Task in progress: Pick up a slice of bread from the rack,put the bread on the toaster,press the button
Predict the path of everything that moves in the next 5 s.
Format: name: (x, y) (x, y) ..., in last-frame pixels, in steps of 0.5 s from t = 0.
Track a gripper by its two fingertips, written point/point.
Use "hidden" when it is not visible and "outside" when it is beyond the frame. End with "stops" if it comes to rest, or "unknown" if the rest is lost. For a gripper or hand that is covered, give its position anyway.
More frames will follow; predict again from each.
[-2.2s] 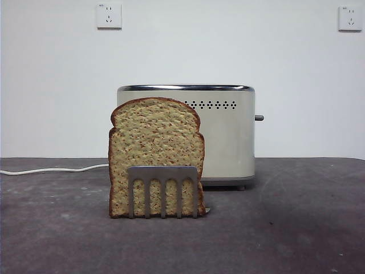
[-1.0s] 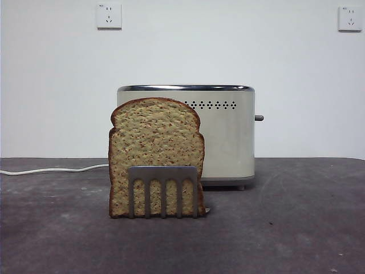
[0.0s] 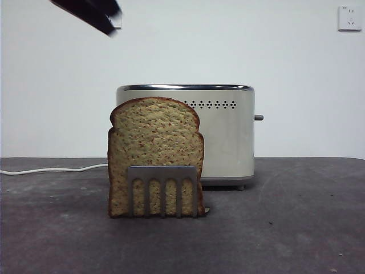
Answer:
slice of bread: (157, 158) (157, 158) (159, 146) (167, 95) (177, 16) (182, 57) (183, 75) (183, 98) (183, 98) (183, 98) (183, 107)
gray toaster lever: (259, 118) (259, 118) (259, 118) (259, 118) (259, 118) (259, 118) (259, 118) (259, 119) (259, 119) (260, 119) (260, 128)
left gripper: (112, 33)/(119, 14) (156, 111)/(155, 99) (158, 104)/(158, 99) (162, 83)/(162, 79) outside (181, 31)/(181, 28) (182, 45)/(180, 42) (180, 47)/(168, 43) outside outside outside
right gripper: outside outside outside outside outside outside outside (296, 38)/(295, 35) (264, 80)/(263, 78) (258, 107)/(256, 104) (256, 124)/(255, 122)

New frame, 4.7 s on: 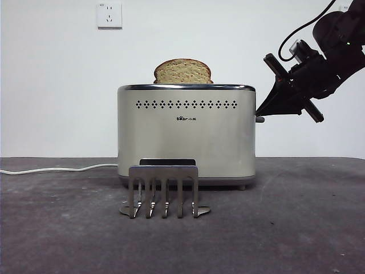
slice of bread: (183, 98) (183, 112) (183, 116) (183, 109) (183, 95) stops
gray toaster lever: (260, 120) (259, 132) (259, 138) (259, 132) (259, 117) stops
right gripper: (257, 116)/(255, 114) (256, 128)/(255, 126) (256, 134)/(255, 131) (259, 122)/(258, 119) (264, 98)/(263, 96) outside outside outside outside outside outside

